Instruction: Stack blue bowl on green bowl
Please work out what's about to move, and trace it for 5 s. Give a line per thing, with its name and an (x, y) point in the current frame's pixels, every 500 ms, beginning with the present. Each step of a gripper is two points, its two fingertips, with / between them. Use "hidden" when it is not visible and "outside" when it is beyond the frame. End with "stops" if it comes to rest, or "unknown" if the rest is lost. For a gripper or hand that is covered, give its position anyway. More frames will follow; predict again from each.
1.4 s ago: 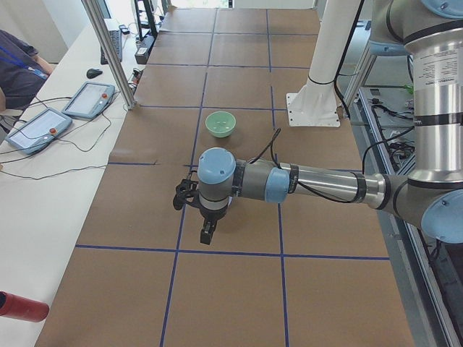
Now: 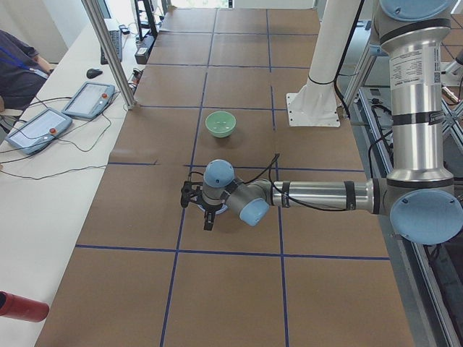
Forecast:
blue bowl: (215, 201) (215, 201) (215, 201) (211, 183) (204, 147) (205, 129) (213, 124) (220, 119) stops
black robot gripper: (208, 230)/(209, 226) (211, 226)/(213, 223) (215, 222)/(218, 220) (213, 199)/(217, 199) (208, 160)/(213, 158) (211, 139)/(216, 137) (220, 132)/(225, 130) (229, 127)/(233, 123) (229, 129)/(233, 125) (227, 133)/(232, 128) (214, 151)/(218, 146)

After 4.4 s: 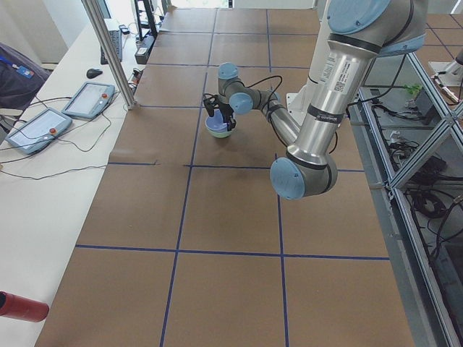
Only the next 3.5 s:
black robot gripper: (229, 130)/(234, 126) (216, 148)/(220, 144) (203, 166)/(206, 162) (198, 207)/(200, 202) (200, 262)/(202, 256) stops

